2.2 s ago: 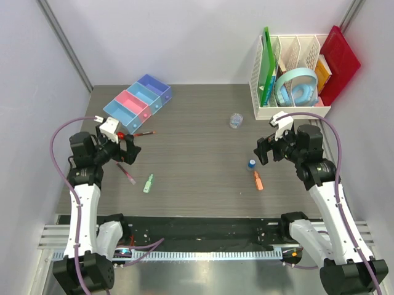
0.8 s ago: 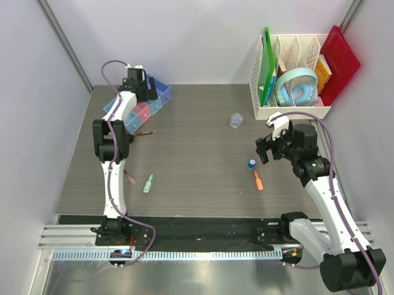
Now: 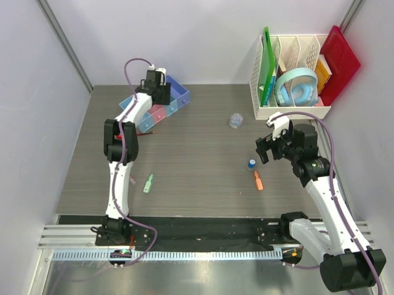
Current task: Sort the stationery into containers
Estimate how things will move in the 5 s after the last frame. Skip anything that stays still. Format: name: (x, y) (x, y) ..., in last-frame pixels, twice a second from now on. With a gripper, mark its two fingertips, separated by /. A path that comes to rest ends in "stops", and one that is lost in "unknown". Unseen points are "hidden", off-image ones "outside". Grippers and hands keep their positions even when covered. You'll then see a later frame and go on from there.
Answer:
blue, pink and purple drawer organizer: (155, 104) (176, 108) (192, 113) (193, 115) stops
robot's left gripper: (155, 101)/(168, 102) (178, 104)/(190, 110) (191, 109)/(202, 116) (190, 112)/(201, 120) (188, 113)/(201, 121) (183, 96)/(199, 103) (141, 106)/(160, 111) (141, 114)/(160, 120) (139, 114)/(158, 119) (140, 115)/(159, 120) (158, 122)/(173, 130)
robot's right gripper: (257, 149)/(277, 137) (257, 149)/(277, 137) (257, 149)/(277, 137) (258, 149)/(277, 137) (258, 149)/(277, 137) (257, 149)/(277, 137) (244, 129)/(260, 121) (233, 116)/(248, 110) (228, 122)/(243, 116) (232, 120)/(242, 117) (232, 103)/(242, 99)

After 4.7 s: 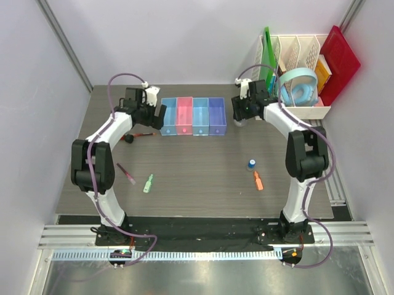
small clear jar: (240, 119) (220, 114) (209, 111) (201, 123) (196, 125) (193, 128) (193, 128) (192, 130) (191, 132) stops
robot's left gripper: (145, 118)/(163, 124) (173, 125)/(182, 136) (189, 134)/(194, 150) (186, 121)/(196, 137) (191, 121)/(200, 138) (194, 123)/(200, 135) (193, 125)/(199, 135) (192, 128)/(198, 138) (190, 130)/(197, 140) (188, 132)/(195, 142) (187, 130)/(194, 140)
robot's right gripper: (235, 117)/(245, 113) (219, 107)/(226, 104) (209, 103)/(208, 107) (202, 118)/(201, 121) (198, 121)/(197, 122) (194, 122)/(193, 124) (194, 123)/(193, 124) (193, 126)/(194, 128) (193, 128)/(195, 130) stops

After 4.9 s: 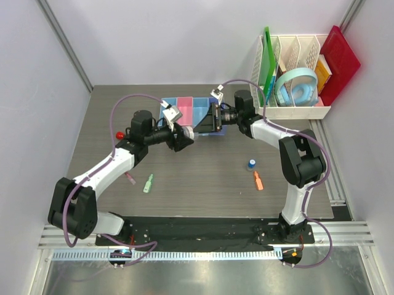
small clear jar: (188, 133) (187, 124) hidden hidden hidden hidden hidden hidden hidden (169, 111) (169, 111)
robot's left gripper: (187, 131)/(194, 140) (185, 120)/(193, 130) (175, 113)/(185, 122) (164, 107)/(174, 115) (156, 104)/(167, 112) (152, 104)/(163, 110) (162, 103)/(171, 109) (164, 104)/(173, 111) (162, 105)/(172, 113) (160, 101)/(174, 112) (151, 98)/(168, 110)
robot's right gripper: (194, 131)/(197, 132) (217, 107)/(224, 108) (235, 114)/(250, 109) (250, 133)/(269, 124) (253, 135)/(273, 127) (254, 137)/(273, 128) (254, 138)/(273, 129) (254, 139)/(273, 130) (254, 139)/(273, 130) (254, 139)/(273, 130) (252, 150)/(269, 140)

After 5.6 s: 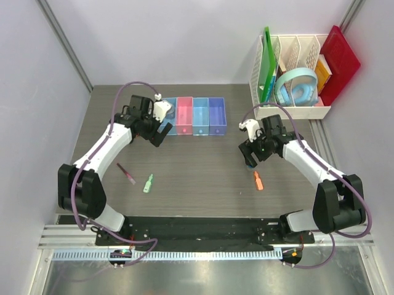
small blue stamp with white top: (251, 165) hidden hidden hidden hidden hidden hidden hidden (189, 113) stops
robot's left gripper: (145, 128)/(162, 140) (144, 133)/(160, 145) (134, 135)/(152, 146) (125, 137)/(144, 146) (126, 142)/(144, 150) (123, 144)/(141, 151) (123, 145)/(141, 152) (113, 142)/(133, 145) (114, 132)/(132, 133) (112, 138)/(127, 136) (116, 138)/(128, 136)
robot's right gripper: (247, 163)/(259, 152) (250, 167)/(255, 162) (248, 163)/(252, 159) (218, 110)/(222, 105) (188, 109)/(192, 105) (185, 115)/(188, 110) (184, 119)/(191, 107) (188, 119)/(197, 105) (206, 109)/(219, 94) (213, 119)/(227, 103) (215, 120)/(229, 105)

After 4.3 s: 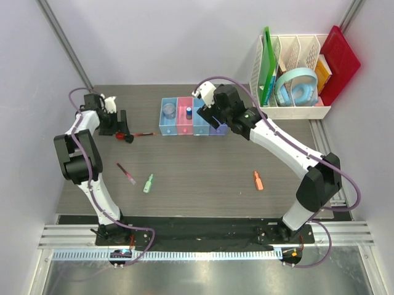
robot's left gripper: (113, 134)/(129, 133) (114, 139)/(128, 136) (117, 139)/(129, 136) (117, 139)/(129, 138) (116, 137)/(127, 141) (121, 140)/(126, 143) (124, 143)/(128, 146) (112, 133)/(117, 138) (117, 127)/(120, 135) (133, 136)/(133, 143) (136, 135)/(135, 145)
robot's right gripper: (212, 116)/(226, 101) (214, 118)/(228, 103) (215, 121)/(229, 106) (214, 122)/(228, 107) (214, 122)/(228, 107) (214, 122)/(228, 107) (214, 122)/(228, 108) (213, 123)/(228, 108) (217, 123)/(232, 108) stops

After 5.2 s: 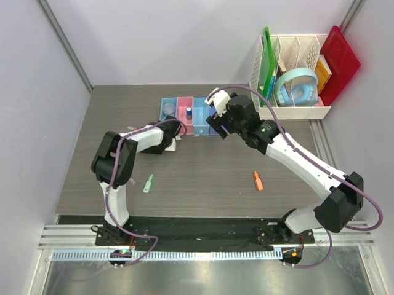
red and black stamp: hidden (141, 145) (141, 145) (141, 145) (143, 141) (147, 132) (171, 115) (182, 116) stops
robot's left gripper: (138, 134)/(136, 147) (145, 134)/(147, 148) (131, 131)/(142, 140) (140, 135)/(150, 142) (139, 141)/(146, 146) (139, 141)/(144, 145) (171, 101)/(176, 106) (182, 115)/(186, 120) (180, 112)/(188, 124) (176, 103)/(186, 116) (162, 112)/(173, 125)
robot's right gripper: (219, 125)/(234, 110) (219, 125)/(234, 110) (218, 125)/(235, 109) (218, 125)/(235, 109) (218, 125)/(235, 109) (218, 125)/(235, 108) (220, 124)/(238, 107) (229, 125)/(246, 109) (241, 141)/(257, 125) (250, 164)/(266, 150) (252, 177)/(263, 165)

